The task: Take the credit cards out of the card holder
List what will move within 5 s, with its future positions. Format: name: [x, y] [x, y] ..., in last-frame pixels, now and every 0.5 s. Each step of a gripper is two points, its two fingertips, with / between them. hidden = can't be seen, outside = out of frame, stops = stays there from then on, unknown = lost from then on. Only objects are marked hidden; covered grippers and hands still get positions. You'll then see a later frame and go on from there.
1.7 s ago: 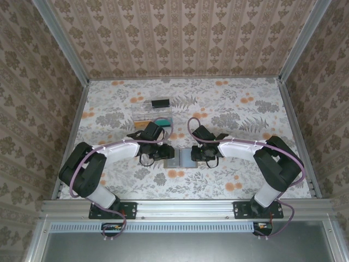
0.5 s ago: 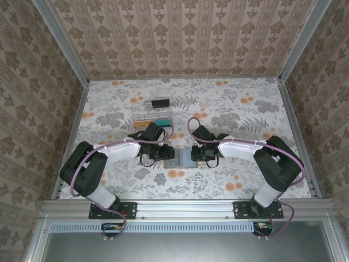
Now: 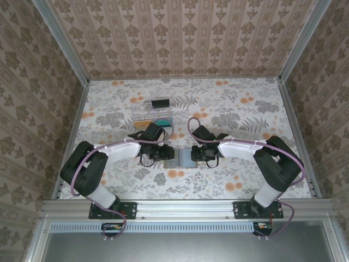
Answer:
robot's left gripper: [167, 158]/[173, 157] [169, 158]/[177, 157] [172, 158]/[180, 157] [182, 154]/[188, 153] [181, 153]/[186, 153] [171, 155]/[171, 155] [171, 158]/[171, 158] stops
robot's right gripper: [194, 158]/[198, 158] [194, 158]/[198, 158] [194, 158]/[198, 158] [194, 158]/[198, 158] [197, 156]/[201, 156] [183, 154]/[187, 154] [180, 157]/[183, 158] [183, 158]/[183, 158] [183, 158]/[185, 159] [181, 159]/[183, 159] [182, 159]/[182, 159]

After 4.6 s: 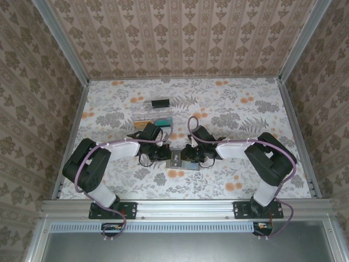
black VIP card: [176, 158] [178, 158] [179, 158] [182, 158] [185, 157] [188, 152] [189, 141] [189, 131] [185, 126] [184, 124] [181, 127]
robot's left gripper: [170, 158]/[171, 158] [168, 159]/[171, 158] [169, 159]/[171, 159] [172, 160]/[172, 160] [171, 159]/[171, 159] [170, 159]/[171, 159] [167, 135]/[173, 132] [176, 126]/[178, 123] [178, 127]/[180, 124] [180, 125]/[180, 125] [175, 127]/[175, 127]
robot's right gripper: [181, 159]/[183, 159] [182, 158]/[182, 158] [185, 158]/[186, 159] [182, 158]/[185, 159] [185, 157]/[186, 157] [194, 156]/[194, 156] [196, 144]/[196, 144] [193, 131]/[193, 131] [189, 126]/[189, 126] [188, 124]/[189, 125] [187, 125]/[196, 131]

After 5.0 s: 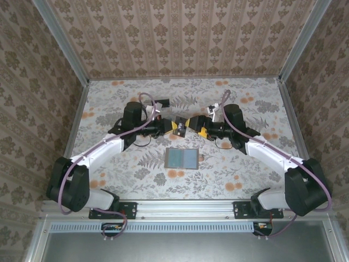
black VIP card: [181, 127] hidden hidden hidden hidden hidden hidden [160, 104] stops
robot's left gripper: [176, 127]/[176, 127] [161, 119]/[161, 119] [157, 110]/[157, 110] [160, 107]/[160, 107] [157, 102]/[157, 102] [158, 105]/[158, 105] [158, 104]/[159, 107] [156, 96]/[157, 101] [148, 83]/[160, 99] [120, 93]/[139, 94] [147, 135]/[150, 134]
robot's right gripper: [186, 124]/[195, 131] [192, 128]/[204, 133] [197, 126]/[209, 131] [200, 124]/[212, 129] [199, 122]/[211, 128] [199, 122]/[211, 128] [199, 121]/[210, 127] [198, 120]/[210, 126] [197, 123]/[208, 129] [189, 144]/[198, 144] [193, 158]/[198, 158]

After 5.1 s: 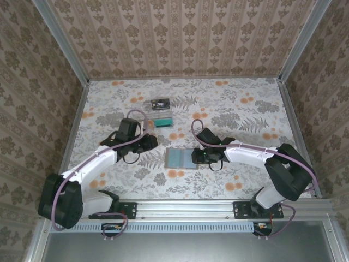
robot's left gripper: [154, 144]/[157, 143] [166, 156]/[169, 155] [167, 161]/[170, 160] [169, 160]/[172, 159] [173, 159]/[177, 157] [184, 155]/[189, 154] [176, 152]/[178, 151] [169, 157]/[169, 157] stops
robot's right gripper: [194, 159]/[199, 159] [194, 162]/[198, 162] [194, 162]/[198, 162] [193, 162]/[198, 162] [193, 162]/[198, 162] [194, 161]/[199, 161] [193, 156]/[198, 156] [180, 157]/[184, 158] [179, 159]/[182, 159] [179, 159]/[183, 159] [183, 159]/[183, 159]

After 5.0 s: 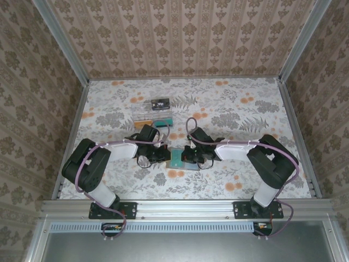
teal card: [176, 158] [179, 158] [182, 158] [191, 155] [191, 144] [186, 132] [183, 130] [180, 127] [167, 121] [161, 120] hidden
robot's left gripper: [170, 159]/[170, 159] [168, 160]/[168, 160] [168, 160]/[168, 160] [168, 160]/[169, 160] [171, 139]/[176, 136] [178, 131]/[180, 129] [180, 129]/[181, 128] [177, 128]/[177, 128] [165, 121]/[165, 121] [162, 123]/[162, 123] [165, 122]/[165, 122]
robot's right gripper: [183, 159]/[183, 159] [184, 159]/[188, 160] [184, 158]/[184, 159] [195, 156]/[195, 157] [195, 140]/[195, 140] [189, 133]/[190, 133] [187, 130]/[187, 130] [185, 127]/[194, 132] [192, 126]/[203, 131] [198, 121]/[209, 127] [201, 119]/[212, 126]

